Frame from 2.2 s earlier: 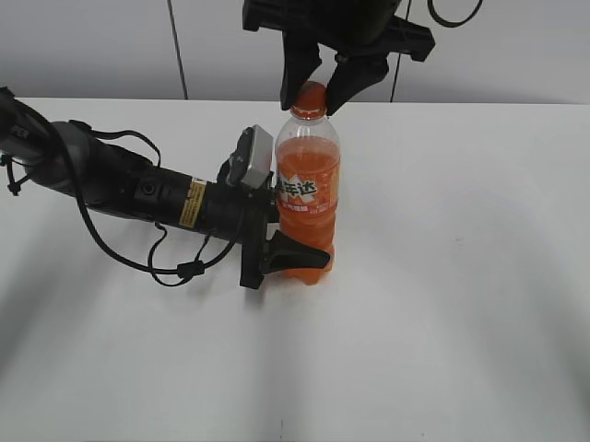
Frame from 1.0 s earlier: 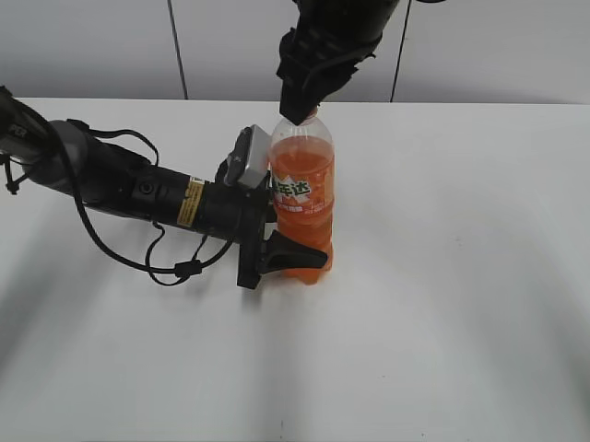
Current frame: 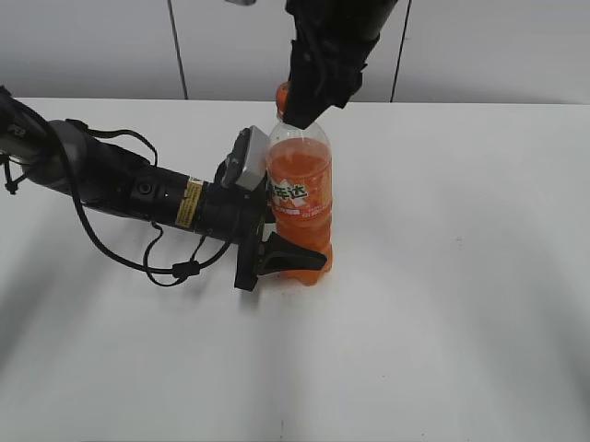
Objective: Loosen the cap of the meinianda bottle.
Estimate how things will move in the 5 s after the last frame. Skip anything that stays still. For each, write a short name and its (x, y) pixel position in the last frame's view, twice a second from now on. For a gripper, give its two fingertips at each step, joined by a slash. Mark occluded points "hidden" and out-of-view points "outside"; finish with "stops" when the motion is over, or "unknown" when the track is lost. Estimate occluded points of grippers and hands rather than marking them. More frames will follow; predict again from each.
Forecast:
orange bottle cap: (293, 97) (293, 97) (292, 97) (293, 97) (293, 97) (293, 97) (299, 97) (305, 97) (308, 96) stops
robot's right gripper: (294, 121)/(295, 99) (295, 121)/(292, 98) (295, 121)/(292, 98) (295, 121)/(292, 98) (295, 121)/(292, 98) (295, 121)/(293, 98) (294, 121)/(291, 97) (292, 123)/(291, 95) (292, 122)/(292, 94) (292, 121)/(292, 93) (276, 99)/(281, 72)

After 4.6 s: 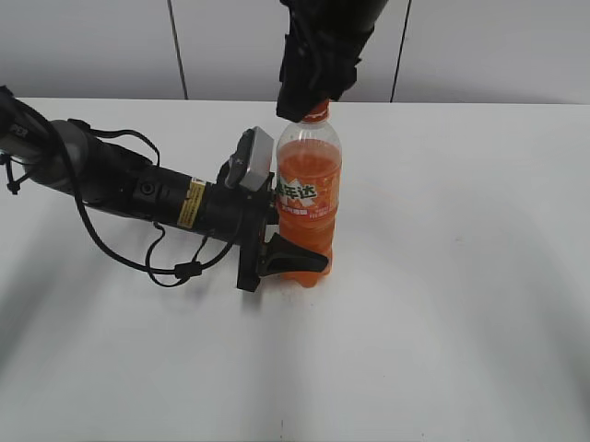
robot's right gripper: (289, 114)/(290, 86) (273, 97)/(280, 70) (266, 25)/(297, 15) outside/(347, 6) (304, 41)/(345, 47) (290, 75)/(330, 80) (287, 88)/(326, 93) (285, 91)/(324, 96) (288, 92)/(321, 96) (291, 93)/(320, 95) (293, 99)/(316, 90)

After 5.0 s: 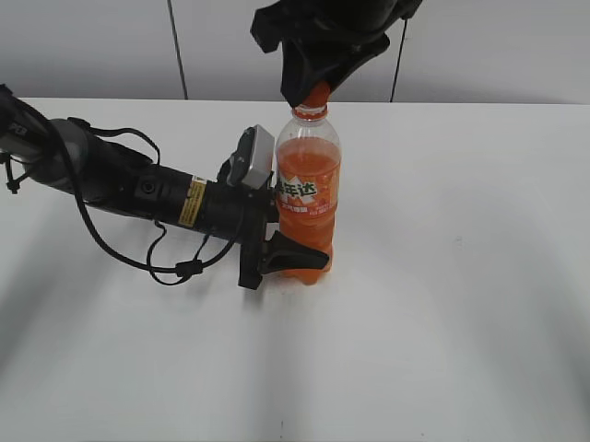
orange bottle cap: (313, 91) (312, 92) (311, 93) (310, 94) (310, 94) (312, 79) (321, 51) (395, 32) (498, 159) (561, 251) (555, 268)
robot's right gripper: (293, 99)/(317, 91) (295, 103)/(310, 87) (298, 106)/(306, 87) (300, 108)/(302, 86) (296, 107)/(298, 85) (301, 97)/(305, 75) (290, 49)/(306, 32) (373, 34)/(396, 26) (484, 144)/(508, 143) (547, 254)/(571, 258) (538, 273)/(562, 277)

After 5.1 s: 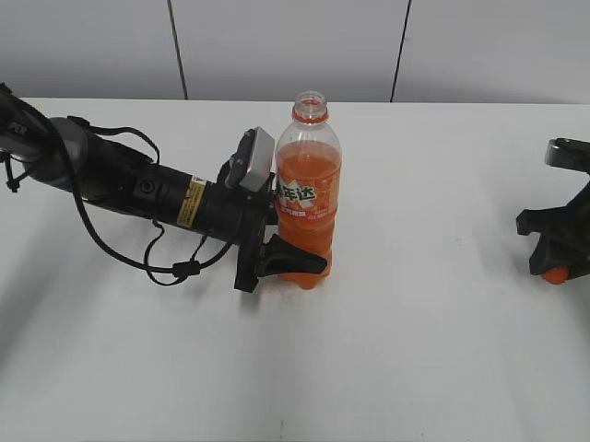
orange soda bottle: (307, 198) (307, 198) (307, 198) (307, 202) (306, 207) stops
orange bottle cap: (554, 272) (549, 284) (544, 292) stops
robot's left gripper: (329, 235)/(327, 263) (329, 235)/(327, 263) (329, 235)/(327, 263) (331, 244)/(327, 273) (338, 226)/(333, 268) (338, 154)/(330, 200) (317, 66)/(308, 117) outside outside outside outside
robot's right gripper: (539, 273)/(562, 277) (535, 287)/(558, 290) (528, 286)/(564, 292) (534, 233)/(578, 241) (556, 189)/outside outside outside outside outside outside outside

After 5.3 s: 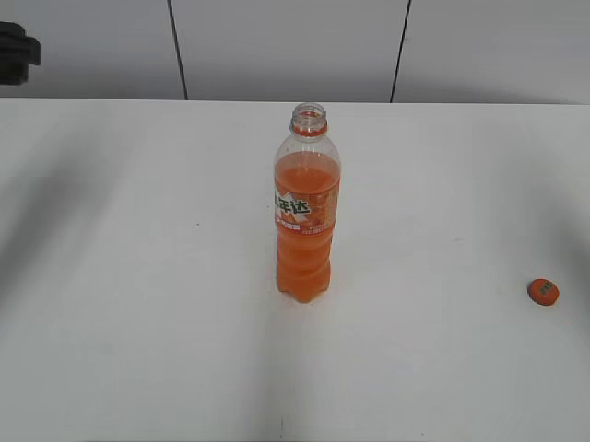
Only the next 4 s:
robot's left gripper: outside/(16, 62) outside/(40, 106) outside outside outside stops

